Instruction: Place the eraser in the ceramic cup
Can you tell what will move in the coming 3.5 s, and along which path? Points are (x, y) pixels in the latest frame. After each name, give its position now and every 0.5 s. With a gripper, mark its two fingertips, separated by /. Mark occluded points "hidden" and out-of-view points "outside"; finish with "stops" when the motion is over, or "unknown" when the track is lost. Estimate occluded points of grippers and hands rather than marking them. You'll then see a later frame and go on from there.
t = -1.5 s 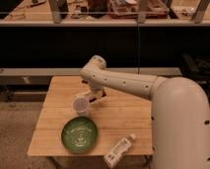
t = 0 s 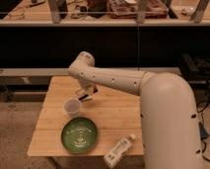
dark rectangular eraser: (86, 93) (84, 87) (80, 92) (77, 94) (74, 96) (72, 98) (71, 99) (70, 100)
robot's right gripper: (88, 89)/(87, 85) (85, 81)/(85, 80) (81, 86)/(81, 85) (77, 91)/(77, 89) (75, 91)/(74, 90) (74, 93)/(74, 92) (73, 97)/(71, 91) (75, 103)/(69, 89)

